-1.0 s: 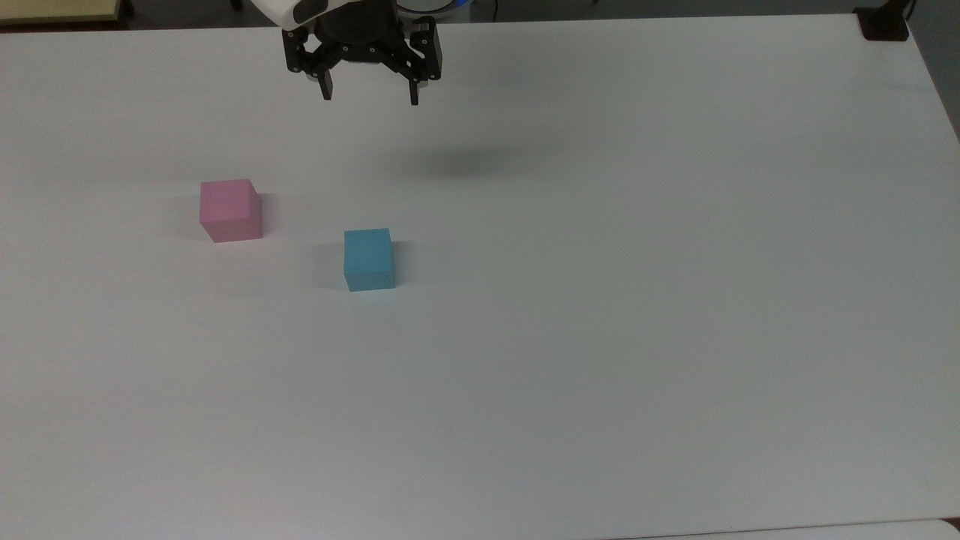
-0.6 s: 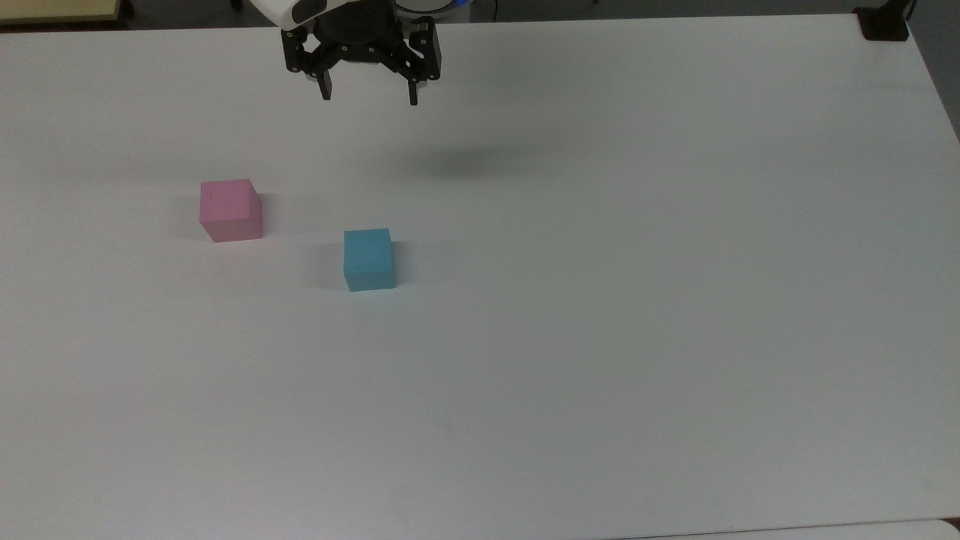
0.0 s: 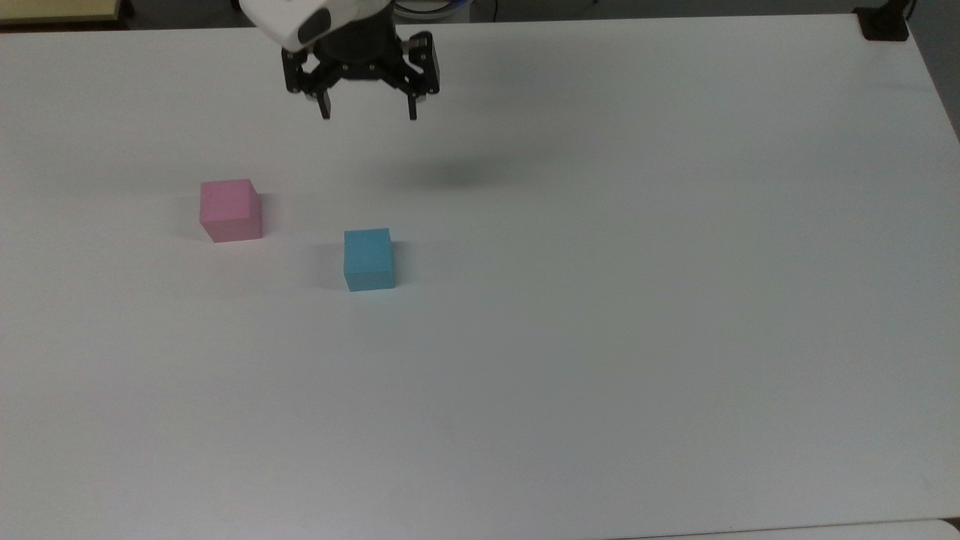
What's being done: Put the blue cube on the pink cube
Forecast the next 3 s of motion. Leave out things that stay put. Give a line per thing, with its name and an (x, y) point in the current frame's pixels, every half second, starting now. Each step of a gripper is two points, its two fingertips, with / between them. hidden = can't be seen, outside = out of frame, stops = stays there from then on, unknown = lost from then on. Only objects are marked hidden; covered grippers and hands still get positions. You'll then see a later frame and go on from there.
blue cube: (369, 260) (369, 260) (368, 260) (315, 237) (226, 195) (209, 186) (209, 186)
gripper: (331, 113)/(409, 114) (327, 218)/(397, 217) (333, 251)/(397, 251) (312, 242)/(353, 243) (210, 193)/(252, 195) (180, 182)/(237, 183) (186, 144)/(263, 157)

